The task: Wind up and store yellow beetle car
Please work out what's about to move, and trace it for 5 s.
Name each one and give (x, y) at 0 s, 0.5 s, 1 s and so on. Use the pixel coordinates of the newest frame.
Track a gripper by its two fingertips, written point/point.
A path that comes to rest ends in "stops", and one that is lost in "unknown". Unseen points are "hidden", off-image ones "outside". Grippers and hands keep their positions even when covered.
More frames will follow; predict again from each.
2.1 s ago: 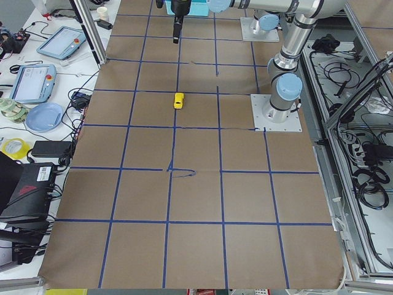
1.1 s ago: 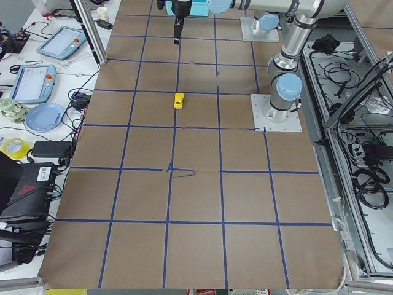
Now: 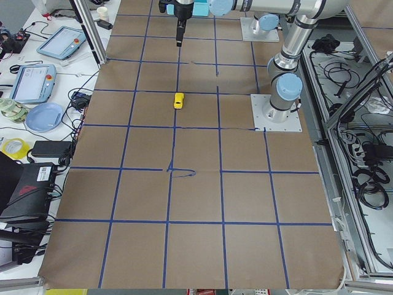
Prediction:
robot's left gripper: (179, 47)/(181, 35) (178, 46)/(180, 34) (179, 47)/(181, 35) (179, 47)/(181, 35) (180, 52)/(185, 40) (181, 74)/(192, 64) (174, 87)/(189, 82) (170, 95)/(185, 94) (170, 97)/(185, 97) (171, 98)/(184, 98) (173, 99)/(186, 99)

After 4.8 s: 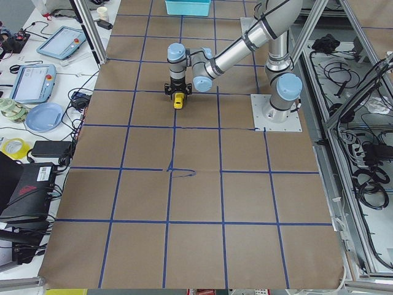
yellow beetle toy car: (179, 100) (179, 100) (178, 102) (178, 103) (177, 107) (177, 115) (177, 119) (177, 123) (179, 97) (180, 69) (181, 39)
robot's left gripper: (172, 99)/(186, 99) (174, 100)/(184, 100) (174, 100)/(183, 100) (175, 101)/(182, 101) (175, 106)/(182, 106) (174, 115)/(182, 115) (175, 121)/(182, 121) (174, 123)/(182, 123) (170, 123)/(183, 123) (168, 122)/(183, 121) (162, 99)/(177, 95)

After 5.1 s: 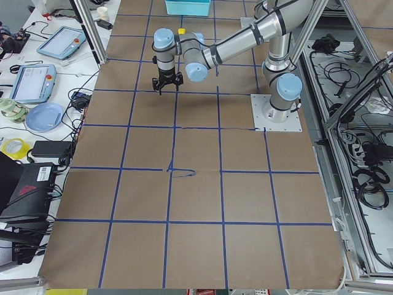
yellow beetle toy car: (182, 33) hidden hidden hidden hidden hidden hidden hidden (180, 20) (178, 18) hidden
robot's left gripper: (161, 94)/(177, 90) (168, 66)/(180, 58) (176, 49)/(182, 37) (179, 45)/(181, 33) stops
robot's right gripper: outside outside outside (185, 3)/outside (188, 10)/(178, 5) (187, 12)/(176, 9) (186, 17)/(175, 14) (187, 19)/(177, 17) (186, 21)/(178, 19) (184, 19)/(179, 18) (180, 7)/(175, 6)

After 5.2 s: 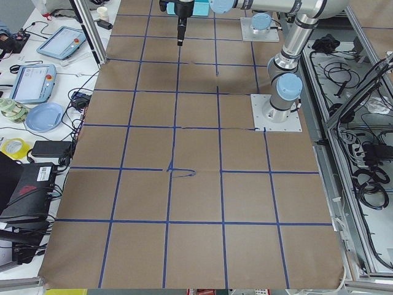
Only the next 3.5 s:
robot's right gripper: outside outside outside (193, 1)/(187, 0) outside outside outside outside

